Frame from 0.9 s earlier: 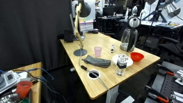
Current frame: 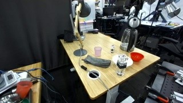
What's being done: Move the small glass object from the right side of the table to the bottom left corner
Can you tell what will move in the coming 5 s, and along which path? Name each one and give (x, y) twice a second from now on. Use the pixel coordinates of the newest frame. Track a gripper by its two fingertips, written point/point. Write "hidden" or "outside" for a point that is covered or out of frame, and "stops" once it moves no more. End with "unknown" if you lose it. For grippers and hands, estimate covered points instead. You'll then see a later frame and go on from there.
gripper: (135, 16)/(127, 16) (118, 24)/(110, 25) (118, 30)/(110, 31) (119, 32)/(110, 34) (121, 40)/(111, 40) (120, 42)/(111, 42) (119, 45)/(110, 44) (117, 47)/(109, 46) (117, 48)/(109, 48) (116, 49)/(111, 49) (114, 49)/(111, 49)

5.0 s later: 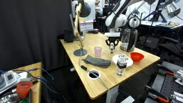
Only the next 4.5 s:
small clear glass shaker: (112, 49) (110, 43) (105, 41) (105, 45) (105, 50) (105, 55) (107, 65) (106, 71) (105, 72) (105, 72)
gripper: (114, 49)/(111, 49) (112, 45)/(108, 45) (107, 42)/(103, 42) (105, 49)/(101, 51) (105, 51)/(101, 53) (105, 54)/(101, 57) (106, 64)/(103, 67) (106, 71)/(102, 74) (106, 68)/(100, 72) (105, 62)/(98, 67)

